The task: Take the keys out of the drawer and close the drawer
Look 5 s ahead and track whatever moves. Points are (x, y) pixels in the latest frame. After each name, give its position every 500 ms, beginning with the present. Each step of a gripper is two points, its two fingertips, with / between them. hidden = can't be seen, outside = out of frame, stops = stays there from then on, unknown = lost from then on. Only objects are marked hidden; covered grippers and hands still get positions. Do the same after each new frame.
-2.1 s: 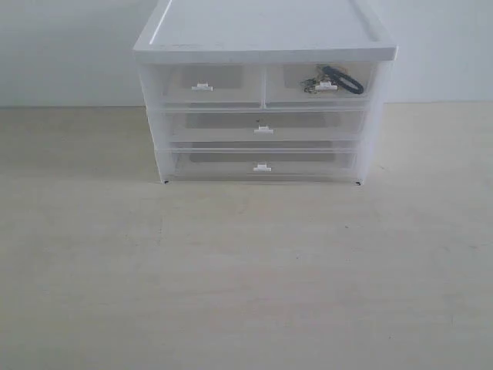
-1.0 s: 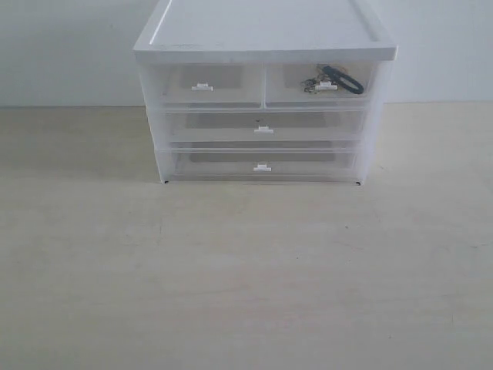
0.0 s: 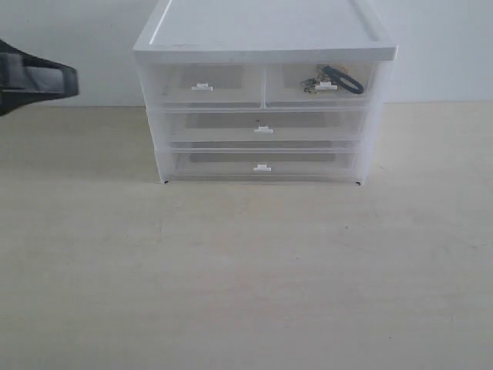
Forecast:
robot's left gripper: (72, 83)/(74, 83) (131, 115)/(134, 116) (140, 78)/(142, 78) (144, 79)/(147, 80) (155, 85)/(158, 86) (155, 85)/(158, 86) (157, 83)/(159, 83) (160, 85)/(163, 86) (161, 76)/(163, 77) (168, 87)/(171, 88) (176, 83)/(178, 85)
robot's right gripper: outside outside outside (367, 113)/(367, 113) (379, 9)/(379, 9) (386, 28)/(386, 27) outside (363, 87)/(364, 87) (353, 102)/(364, 126) (331, 96)/(339, 121) (331, 86)/(336, 107)

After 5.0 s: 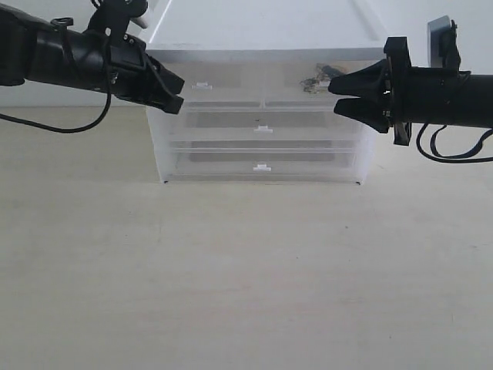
keychain with black loop: (332, 79) (332, 79) (332, 79) (332, 79) (332, 79) (332, 81) (333, 84) (336, 95) (340, 104) (342, 116) (342, 124)
small clear plastic drawer: (320, 82) (320, 82) (320, 82) (320, 82) (320, 82) (320, 83) (321, 86) (324, 94) (328, 100) (330, 109) (331, 114)
robot's right gripper: (331, 86)/(336, 107) (334, 85)/(340, 105) (319, 82)/(328, 101) (323, 85)/(327, 92) (323, 88)/(325, 90) (323, 89)/(323, 91) (324, 92)/(325, 94) (326, 107)/(327, 109) (332, 116)/(333, 117) (335, 132)/(336, 133) (333, 141)/(334, 143)

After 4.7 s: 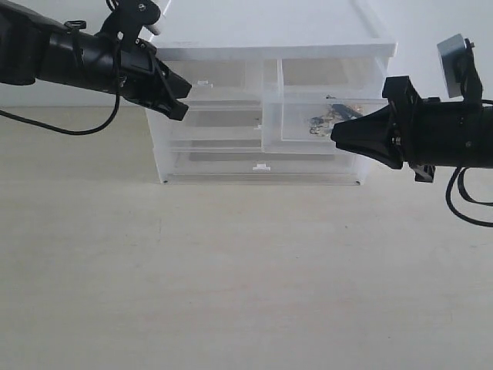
keychain with black loop: (342, 119) (343, 127) (344, 135) (345, 140) stops
small clear plastic drawer: (330, 110) (332, 116) (334, 123) (338, 127) stops
robot's right gripper: (334, 136)/(335, 137) (334, 145)/(335, 146) (331, 152)/(337, 159) (326, 153)/(349, 175) (315, 188)/(327, 202) (350, 49)/(369, 61) (329, 72)/(360, 68) (324, 115)/(352, 108) (320, 126)/(347, 119) (332, 127)/(339, 125) (335, 106)/(335, 106)

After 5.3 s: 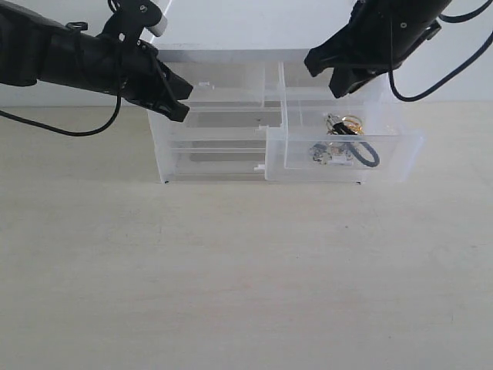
keychain with black loop: (344, 142) (344, 143) (344, 144) (359, 73) (357, 63) (321, 106) (287, 158) (284, 227) (296, 252) (276, 286) (269, 308)
robot's left gripper: (185, 88)/(187, 89) (185, 88)/(187, 89) (185, 88)/(187, 89) (185, 88)/(187, 89) (185, 88)/(187, 89) (185, 88)/(186, 90) (181, 85)/(183, 87) (160, 71)/(161, 73) (154, 61)/(157, 63) (159, 73)/(161, 74) (165, 84)/(167, 86)
robot's right gripper: (334, 92)/(342, 89) (318, 132)/(342, 124) (323, 131)/(333, 126) (336, 46)/(347, 41) (320, 2)/outside (283, 63)/(295, 62) (250, 121)/(262, 116) (248, 194)/(260, 189) (257, 222)/(269, 216) (247, 214)/(277, 199) (245, 206)/(278, 191)

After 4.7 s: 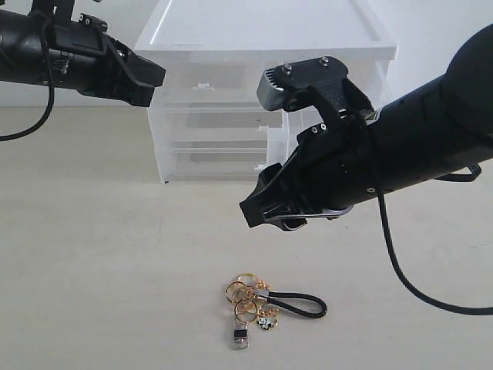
small clear plastic drawer: (340, 129) (340, 129) (340, 129) (340, 129) (340, 129) (335, 125) (329, 113) (328, 107) (329, 104) (331, 102) (334, 97)
robot's left gripper: (160, 76)/(162, 77) (168, 98)/(170, 99) (165, 103)/(167, 104) (248, 124)/(250, 126) (291, 184)/(292, 187) (290, 160)/(292, 162) (284, 130)/(286, 132) (285, 116)/(287, 118) (290, 115)/(292, 117) (289, 113)/(291, 115) (281, 107)/(283, 109)
robot's right gripper: (245, 213)/(278, 197) (249, 200)/(282, 184) (329, 122)/(330, 121) (376, 146)/(376, 145) (406, 192)/(407, 192) (380, 178)/(380, 178) (393, 149)/(393, 149) (387, 117)/(388, 117) (388, 137)/(389, 137) (361, 147)/(362, 147) (365, 125)/(366, 125)

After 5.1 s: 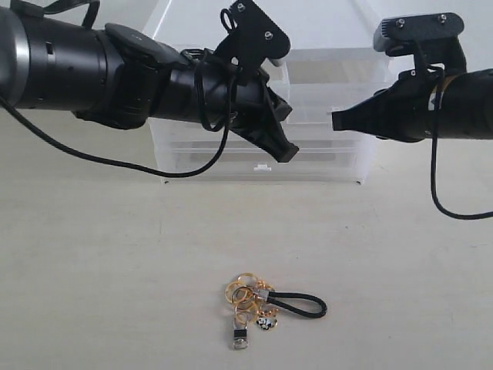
small clear plastic drawer: (335, 96) (324, 86) (322, 84) stops
robot's left gripper: (284, 109)/(286, 111) (286, 101)/(288, 103) (284, 100)/(286, 102) (270, 90)/(271, 92) (218, 76)/(220, 77) (136, 160)/(138, 162) (127, 183)/(129, 185) (95, 152)/(98, 155) outside outside outside
robot's right gripper: (364, 119)/(365, 119) (343, 94)/(343, 93) (338, 74)/(339, 74) (341, 74)/(342, 74) (382, 77)/(382, 77) (460, 171)/(461, 171) stops

